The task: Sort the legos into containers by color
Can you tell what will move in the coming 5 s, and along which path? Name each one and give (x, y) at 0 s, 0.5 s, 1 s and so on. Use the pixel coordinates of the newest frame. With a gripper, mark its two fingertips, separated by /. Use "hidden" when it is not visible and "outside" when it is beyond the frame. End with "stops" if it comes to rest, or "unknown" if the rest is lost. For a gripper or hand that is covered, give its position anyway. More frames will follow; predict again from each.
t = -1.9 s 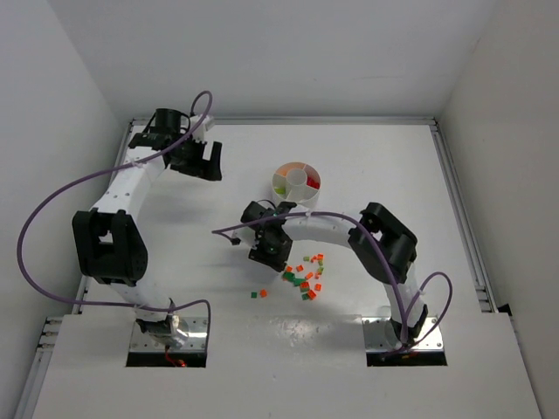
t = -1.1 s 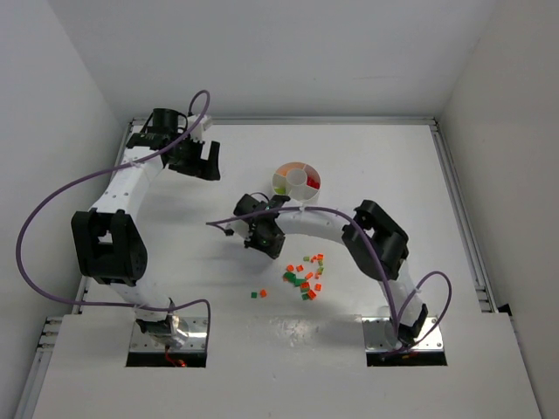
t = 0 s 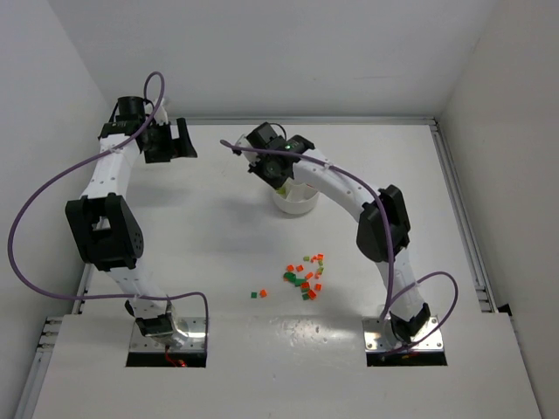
lime green lego: (307, 258) (307, 258) (307, 258) (307, 258) (307, 258) hidden hidden hidden hidden (279, 189) (279, 189)
robot's left gripper: (171, 159)/(196, 155) (171, 159)/(196, 155) (181, 160)/(207, 162) (179, 166)/(206, 168) (179, 166)/(206, 167) (179, 168)/(206, 169) (178, 167)/(205, 168) stops
robot's right gripper: (275, 183)/(276, 181) (277, 184)/(282, 178) (313, 230)/(317, 225) (307, 246)/(312, 236) (302, 249)/(307, 241) (302, 258)/(307, 250) (304, 258)/(305, 256) (276, 226)/(277, 224) (256, 184)/(257, 182) (271, 180)/(272, 179) (274, 185)/(280, 177)

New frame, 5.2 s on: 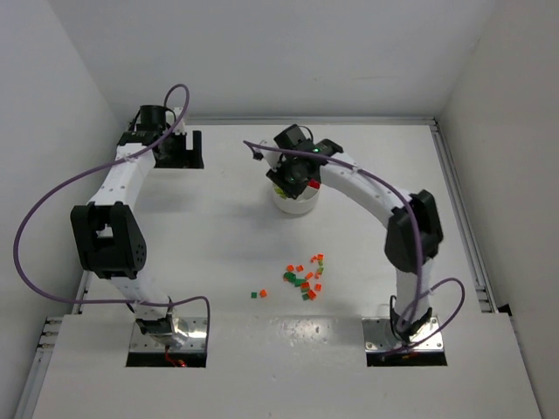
lime green lego: (321, 263) (321, 263) (321, 263) hidden hidden hidden (286, 190) stops
robot's left gripper: (175, 165)/(203, 166) (176, 162)/(203, 162) (175, 170)/(203, 169) (172, 171)/(200, 171) (172, 171)/(199, 171) (170, 170)/(198, 171) (176, 167)/(205, 171) (178, 169)/(206, 172) (181, 166)/(208, 170) (185, 166)/(212, 171) (186, 169)/(213, 175)
robot's right gripper: (289, 194)/(293, 188) (329, 254)/(333, 250) (319, 259)/(324, 255) (317, 265)/(324, 260) (317, 263)/(320, 262) (315, 250)/(316, 249) (285, 187)/(286, 186) (278, 180)/(284, 175) (290, 199)/(295, 194) (330, 268)/(332, 257) (321, 278)/(323, 270)

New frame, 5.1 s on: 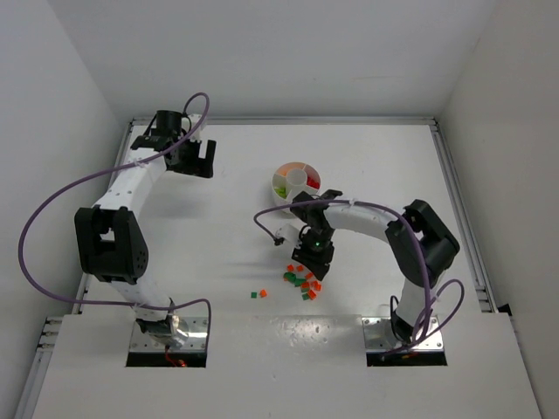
orange lego: (314, 283) (314, 283) hidden (258, 236) (258, 236) (258, 236) (258, 236) (258, 236) (258, 236) hidden hidden
orange lego: (318, 287) (318, 287) (320, 294) (322, 298) (335, 301) stops
robot's left gripper: (186, 169)/(213, 175) (185, 169)/(212, 174) (184, 169)/(212, 175) (184, 170)/(212, 176) (184, 168)/(212, 173) (183, 166)/(210, 168) (183, 166)/(210, 168) (184, 168)/(211, 171) (223, 187)/(244, 205) (245, 222)/(256, 233) (251, 229)/(263, 240)
robot's right gripper: (319, 279)/(321, 271) (317, 282)/(320, 274) (321, 288)/(323, 283) (310, 267)/(312, 262) (272, 211)/(275, 206) (280, 195)/(283, 191) (282, 188)/(285, 183) (278, 187)/(288, 175) (345, 170)/(357, 161) (374, 202)/(394, 196) (371, 198)/(389, 193)

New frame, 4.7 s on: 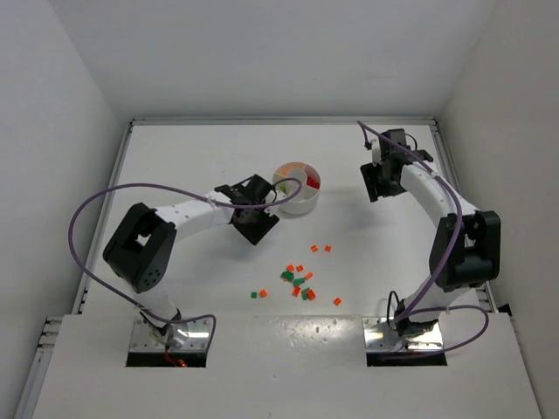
robot's left gripper: (246, 230)/(258, 242) (255, 231)/(264, 240) (257, 233)/(262, 238) (273, 217)/(276, 220) (298, 196)/(300, 199) (299, 188)/(303, 193) (293, 185)/(302, 195) (318, 225)/(321, 235) (322, 245)/(325, 255) (332, 245)/(336, 254) (334, 244)/(338, 251)
robot's right gripper: (374, 199)/(392, 194) (370, 200)/(388, 195) (370, 199)/(387, 194) (370, 199)/(386, 194) (370, 193)/(385, 189) (370, 193)/(385, 188) (370, 193)/(384, 189) (369, 193)/(385, 189) (373, 193)/(395, 189) (379, 195)/(401, 191) (382, 195)/(405, 191)

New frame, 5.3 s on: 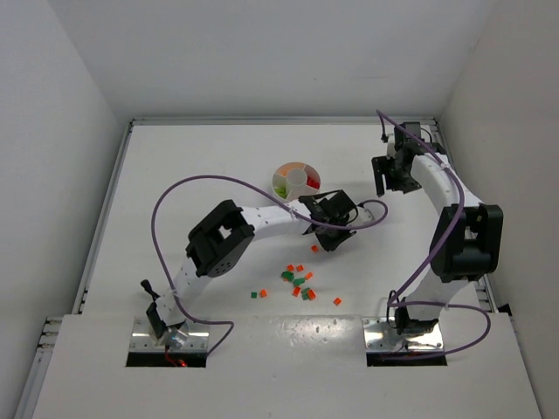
robot's left gripper: (332, 246)/(334, 249) (336, 211)/(338, 214) (312, 182)/(314, 185) (307, 183)/(310, 186) (303, 184)/(310, 192) (310, 234)/(315, 243) (308, 245)/(314, 254) (313, 243)/(319, 252) (315, 247)/(318, 250) (319, 222)/(321, 225) (314, 187)/(317, 190)
robot's right gripper: (381, 195)/(403, 192) (380, 195)/(403, 192) (378, 196)/(400, 193) (377, 196)/(400, 193) (377, 196)/(399, 193) (377, 196)/(399, 193) (377, 197)/(399, 194) (375, 197)/(402, 194) (377, 197)/(407, 193) (384, 196)/(416, 193) (384, 196)/(415, 194)

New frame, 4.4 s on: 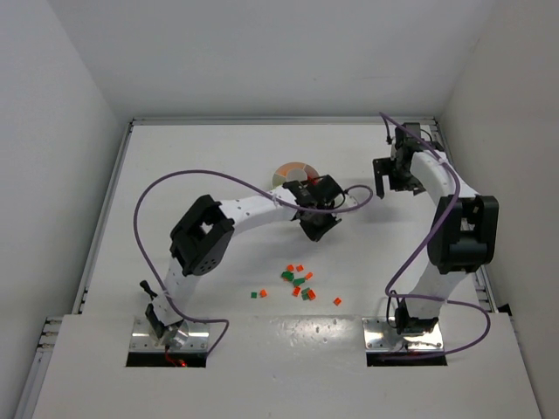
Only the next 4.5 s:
robot's left gripper: (316, 236)/(318, 239) (316, 190)/(319, 193) (304, 185)/(309, 190) (299, 181)/(309, 191) (300, 182)/(307, 188) (299, 180)/(308, 190) (269, 134)/(295, 148) (230, 145)/(256, 151) stops
robot's right gripper: (383, 197)/(414, 193) (384, 196)/(415, 194) (378, 197)/(408, 194) (366, 212)/(386, 208) (359, 213)/(378, 209) (359, 214)/(374, 211) (345, 246)/(352, 238) (338, 302)/(336, 286) (344, 304)/(337, 286) (338, 299)/(331, 287)

